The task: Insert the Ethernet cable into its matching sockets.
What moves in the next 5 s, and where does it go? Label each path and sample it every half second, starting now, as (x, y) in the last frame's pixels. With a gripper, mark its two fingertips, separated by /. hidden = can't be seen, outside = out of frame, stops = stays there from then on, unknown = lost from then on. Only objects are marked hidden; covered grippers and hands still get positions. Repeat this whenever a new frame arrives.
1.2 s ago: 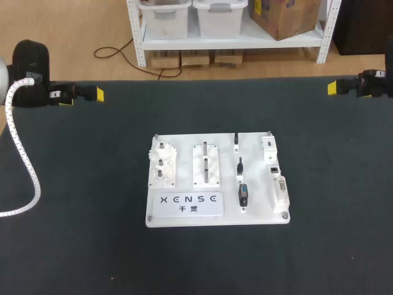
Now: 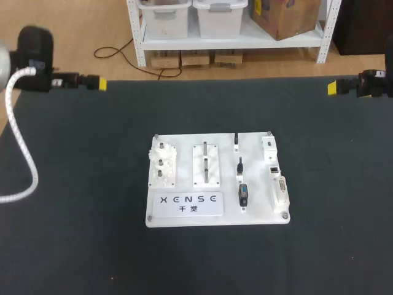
robot's left gripper: (76, 83)/(103, 85) (115, 68)/(133, 81) (127, 93)/(126, 119) (139, 111)/(138, 143) (159, 131)/(158, 164) (169, 137)/(166, 169) (171, 136)/(169, 168) stops
robot's right gripper: (330, 92)/(357, 94) (330, 92)/(357, 94) (330, 92)/(357, 94) (330, 92)/(357, 94) (330, 92)/(357, 94) (330, 92)/(357, 94) (330, 92)/(357, 94) (312, 93)/(340, 96) (261, 114)/(293, 117) (226, 138)/(263, 136) (223, 158)/(261, 153)

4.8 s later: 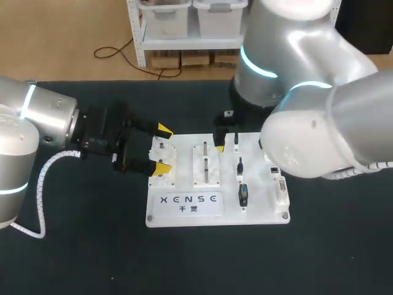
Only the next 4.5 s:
black Ethernet plug: (240, 167) (240, 167) (240, 167) (239, 164) (246, 160) (268, 156) (274, 160) stops
robot's right gripper: (223, 149)/(261, 146) (224, 167)/(263, 162) (229, 169)/(257, 165) (237, 167)/(242, 166) (239, 157)/(244, 156) (265, 156)/(271, 155) (272, 160)/(278, 160) stops

